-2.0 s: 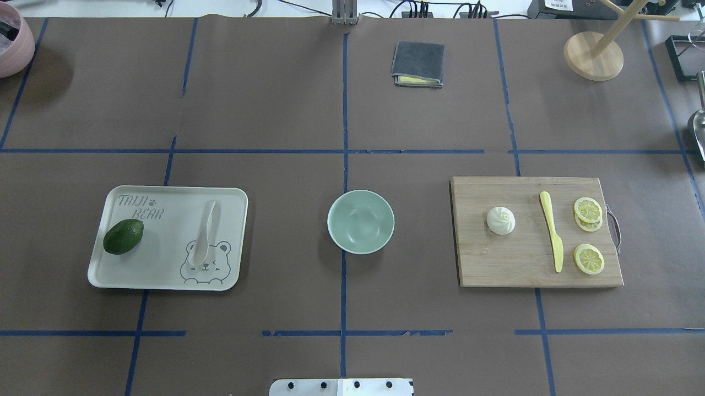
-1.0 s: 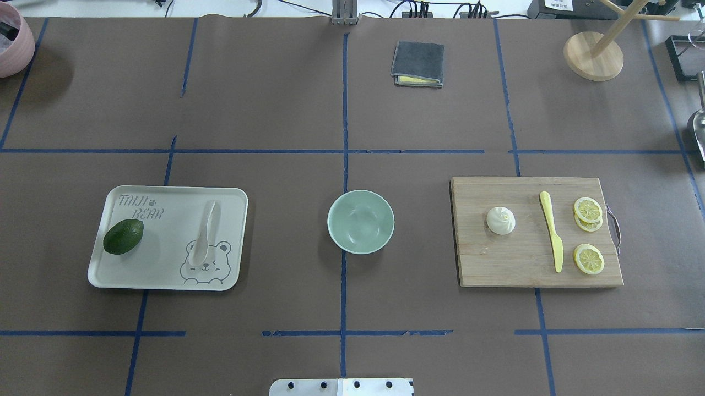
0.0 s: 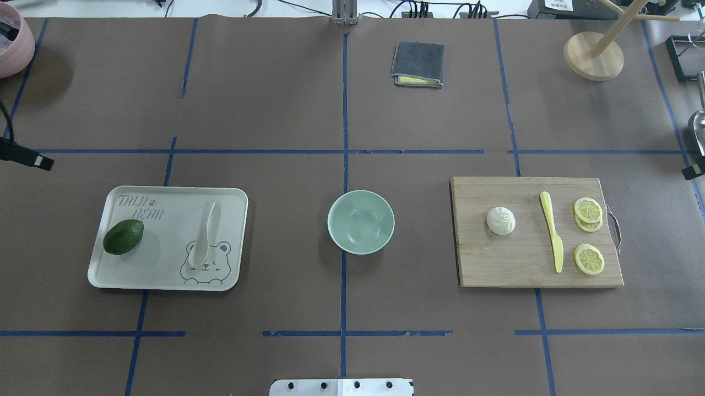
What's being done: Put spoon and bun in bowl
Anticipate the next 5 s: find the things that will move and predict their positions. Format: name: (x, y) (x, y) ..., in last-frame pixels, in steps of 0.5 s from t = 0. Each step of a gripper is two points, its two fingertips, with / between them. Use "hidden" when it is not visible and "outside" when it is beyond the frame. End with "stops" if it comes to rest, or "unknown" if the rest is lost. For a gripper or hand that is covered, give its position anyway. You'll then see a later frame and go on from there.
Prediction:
white soup spoon: (204, 235) (204, 235) (204, 235) (204, 235) (204, 235) (205, 235) (215, 232) (299, 219) (342, 212) (348, 212) (354, 217)
robot's left gripper: (17, 152)/(49, 164) (135, 176)/(170, 180) (172, 195)/(209, 198) (192, 207)/(228, 211) (197, 211)/(221, 213) (205, 213)/(214, 214) (220, 206)/(228, 207) (296, 193)/(305, 191) (329, 183)/(336, 179) (329, 184)/(338, 180) (320, 190)/(342, 180)
robot's right gripper: (686, 175)/outside (682, 176)/outside (682, 177)/outside (684, 180)/outside (684, 179)/outside (684, 178)/outside (683, 176)/outside (681, 174)/outside (681, 175)/outside (682, 176)/outside (670, 173)/outside

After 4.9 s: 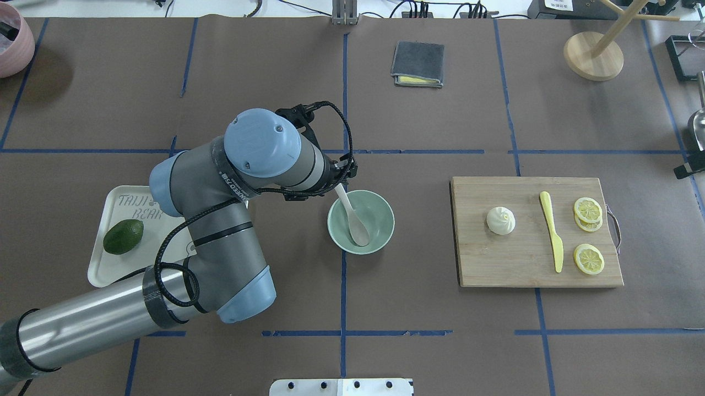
white steamed bun: (500, 220) (500, 220) (500, 220) (500, 220) (500, 220) (500, 220) (500, 221) (457, 207) (382, 209) (360, 218) (365, 221)
robot's left gripper: (322, 190)/(344, 180) (268, 176)/(292, 173) (211, 158)/(236, 158) (206, 158)/(232, 158) (206, 157)/(232, 158) (206, 157)/(232, 157) (205, 156)/(231, 157) (196, 155)/(222, 155) (187, 154)/(214, 153) (186, 153)/(213, 153) (175, 155)/(202, 155)
robot's right gripper: (676, 174)/outside (598, 174)/(637, 174) (506, 207)/(548, 208) (490, 222)/(531, 223) (481, 219)/(521, 220) (488, 218)/(517, 219) (493, 218)/(505, 218) (453, 201)/(466, 203) (358, 202)/(374, 208) (357, 211)/(377, 218) (355, 205)/(391, 219)

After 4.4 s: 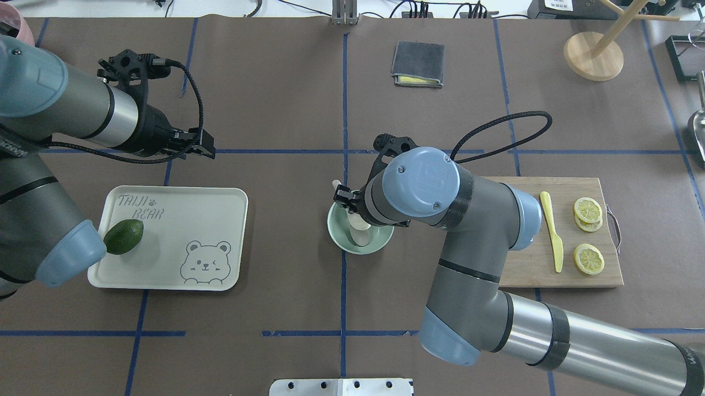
white steamed bun: (359, 217) (364, 220) (368, 223) stops
robot's left gripper: (186, 153)/(213, 153) (183, 154)/(209, 154) (128, 137)/(155, 142) (7, 110)/(34, 122) outside outside outside outside outside outside outside
robot's right gripper: (353, 208)/(372, 215) (357, 210)/(384, 220) (400, 183)/(441, 199) (545, 156)/(589, 160) (674, 136)/outside outside outside outside stops

